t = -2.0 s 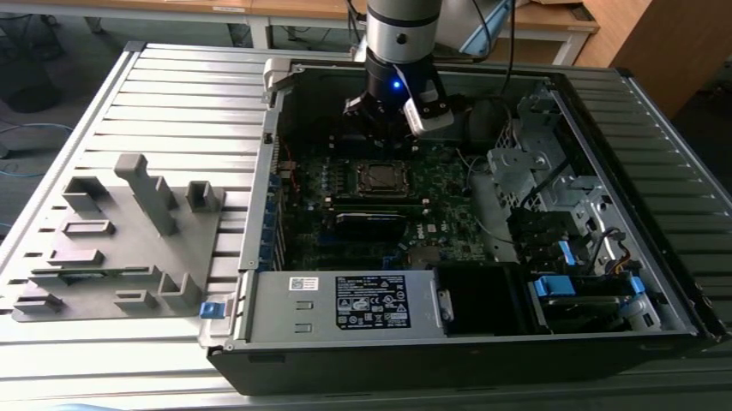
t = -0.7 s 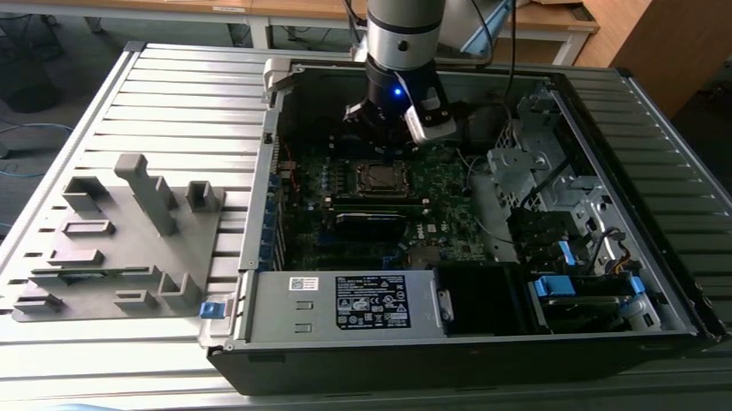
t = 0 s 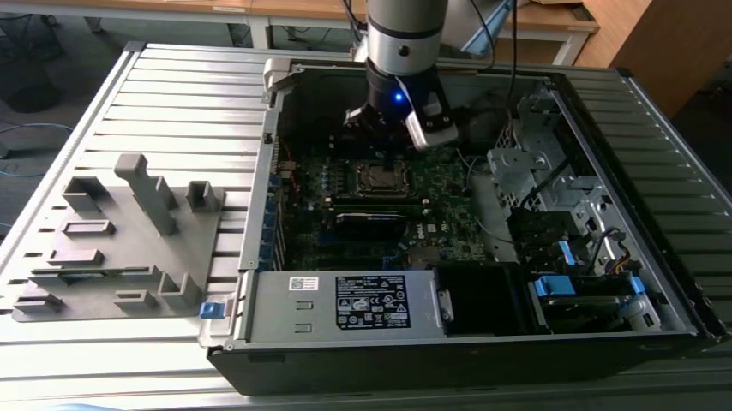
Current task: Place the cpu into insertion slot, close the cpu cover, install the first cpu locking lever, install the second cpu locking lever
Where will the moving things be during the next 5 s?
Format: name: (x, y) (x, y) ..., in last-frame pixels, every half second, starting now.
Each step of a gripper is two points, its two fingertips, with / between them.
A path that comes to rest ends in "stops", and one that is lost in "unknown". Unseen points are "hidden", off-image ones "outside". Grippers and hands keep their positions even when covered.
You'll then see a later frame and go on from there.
gripper: (391, 164)/(391, 164) (391, 166)/(391, 166) (392, 167)/(391, 167) (391, 169)/(391, 169) (390, 170)/(389, 170) (386, 172)/(386, 172) (383, 175)/(383, 175) (379, 179)/(379, 179) stops

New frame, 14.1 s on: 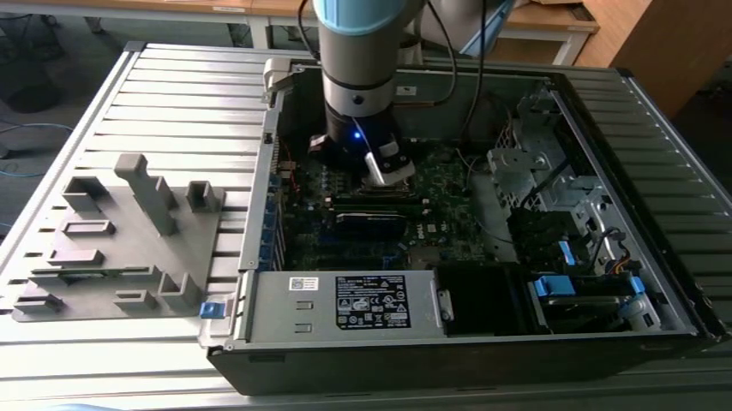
gripper: (362, 179)/(361, 179) (362, 174)/(362, 174) (363, 174)/(362, 174) (363, 177)/(362, 177) (367, 175)/(367, 175) (375, 174)/(375, 174) (384, 172)/(384, 172) (389, 169)/(388, 169) (388, 163)/(388, 163) stops

